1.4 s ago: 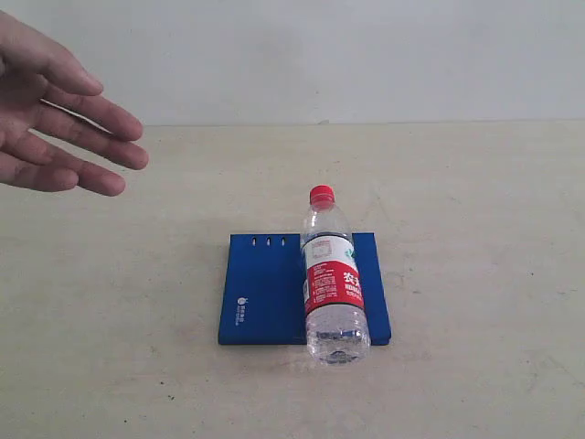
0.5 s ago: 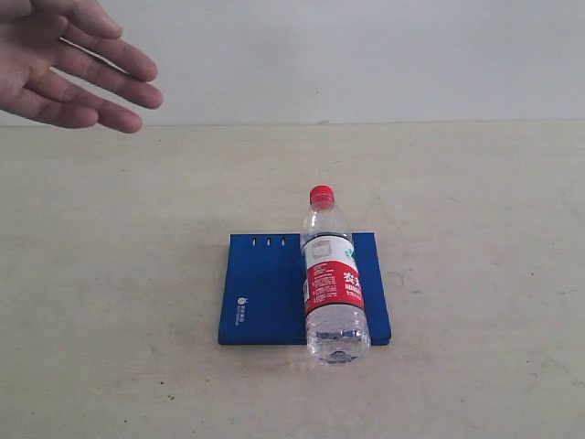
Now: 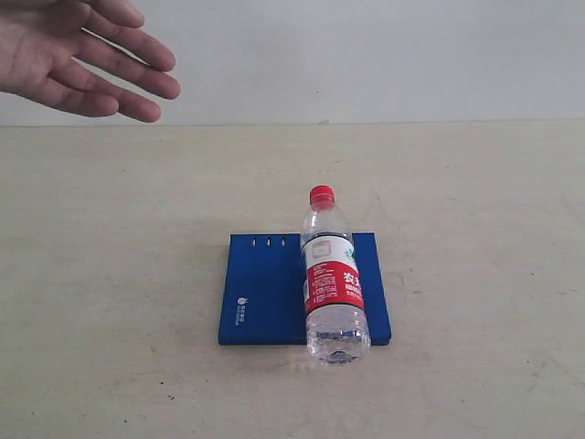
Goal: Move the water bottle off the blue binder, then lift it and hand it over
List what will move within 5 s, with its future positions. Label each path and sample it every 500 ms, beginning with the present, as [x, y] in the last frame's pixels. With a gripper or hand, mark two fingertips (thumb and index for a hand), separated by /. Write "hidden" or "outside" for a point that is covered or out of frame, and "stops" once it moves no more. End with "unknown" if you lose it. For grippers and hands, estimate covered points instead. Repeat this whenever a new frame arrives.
clear water bottle with red cap and label: [332, 276] [332, 276] [332, 276] [332, 276] [331, 277] [331, 277] [336, 252] [400, 158] [448, 138] [466, 143] [478, 143]
human hand: [142, 20]/[174, 63] [134, 13]/[167, 44] [126, 7]/[160, 25] [119, 0]/[153, 5] outside outside outside [146, 0]/[178, 0] [149, 0]/[183, 7] [133, 0]/[165, 11] [102, 0]/[131, 12]
robot's right gripper: outside outside [571, 165]/[573, 166] [350, 82]/[389, 102] [301, 165]/[339, 186] [296, 197]/[329, 220] [289, 182]/[303, 194] [402, 64]/[417, 63] [415, 60]/[429, 52] [418, 32]/[447, 17] [373, 21]/[374, 20]

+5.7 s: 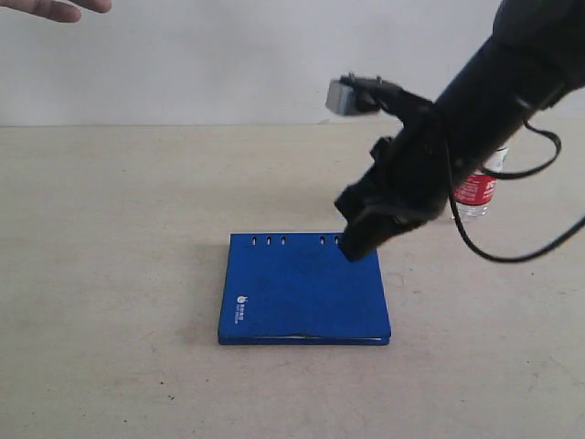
blue ring binder: [304, 289] [304, 289] [304, 289] [303, 290] [302, 290] [302, 291] [302, 291] [256, 291] [250, 291] stops
robot's left gripper: outside outside [7, 156]/[15, 154] [154, 228]/[185, 209] [200, 236]/[222, 212] [184, 265]/[213, 247] [196, 264]/[222, 244] [203, 255]/[228, 237] [208, 247]/[225, 234] [218, 252]/[220, 252] [162, 262]/[198, 244]
robot's right gripper: [341, 243]/[342, 243] [332, 301]/[371, 291] [351, 295]/[392, 297] [342, 274]/[380, 280] [298, 279]/[324, 292] [337, 292]/[371, 296] [354, 292]/[391, 299] [308, 270]/[335, 287] [303, 264]/[327, 280] [369, 222]/[395, 224] [325, 214]/[353, 222]

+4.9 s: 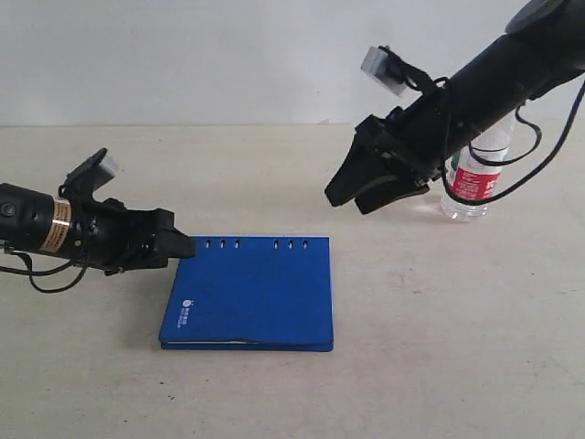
blue ring binder: [250, 294] [257, 295] [285, 298] [299, 296] [309, 313] [306, 308] [313, 304] [332, 262] [227, 115] [171, 98] [170, 58]
human hand: outside outside outside outside outside outside outside outside [140, 64]/[197, 27] [124, 40]/[154, 29] [120, 0]/[146, 6]
robot's left gripper: [169, 259]/[197, 248] [189, 280]/[219, 255] [222, 262]/[226, 257] [236, 249]/[238, 248] [235, 272]/[236, 272] [229, 261]/[229, 262] [228, 233]/[229, 233] [188, 222]/[193, 222] [62, 197]/[66, 197] [56, 184]/[60, 183] outside
robot's right gripper: [328, 201]/[356, 209] [329, 224]/[358, 232] [336, 233]/[367, 240] [333, 220]/[358, 220] [301, 244]/[320, 211] [270, 276]/[294, 257] [270, 252]/[277, 249] [284, 219]/[289, 213] [179, 70]/[190, 57] [139, 65]/[184, 14] outside

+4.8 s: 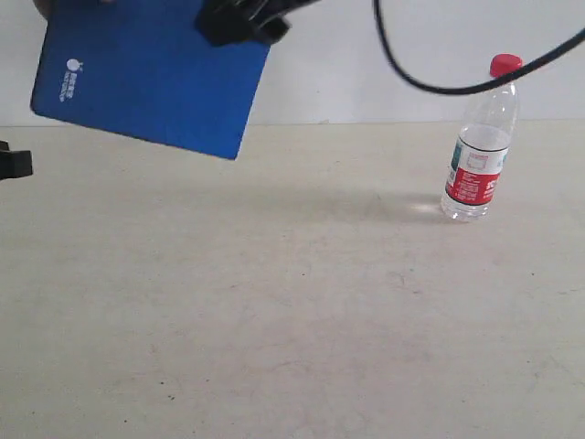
blue ring binder: [153, 64] [197, 48] [231, 34] [248, 43] [267, 66] [271, 71] [259, 101] [254, 112] [253, 117] [251, 122] [247, 133]
human hand: [109, 0]/[137, 5] [138, 0]/[160, 7] [165, 0]/[181, 7] [190, 1]/[203, 23] [219, 6]/[230, 53] [233, 16]/[239, 61] [223, 51]/[229, 91] [219, 64]/[225, 104] [218, 69]/[222, 110] [217, 74]/[220, 116] [214, 85]/[215, 127]
robot's left gripper: outside/[4, 149] outside outside outside outside outside outside outside outside outside outside
robot's right gripper: [202, 21]/outside outside [576, 151]/[576, 151] [496, 366]/[496, 366] outside outside stops

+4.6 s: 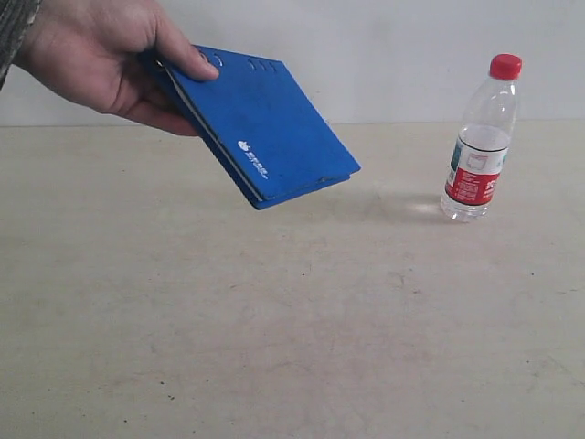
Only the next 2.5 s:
blue ring binder: [250, 123] [247, 135] [243, 147] [242, 157] [247, 165] [250, 171]
human hand: [217, 75]/[219, 117] [213, 88]/[214, 129] [210, 101]/[210, 141] [209, 112]/[208, 152] [214, 122]/[211, 162] [218, 129]/[214, 169]

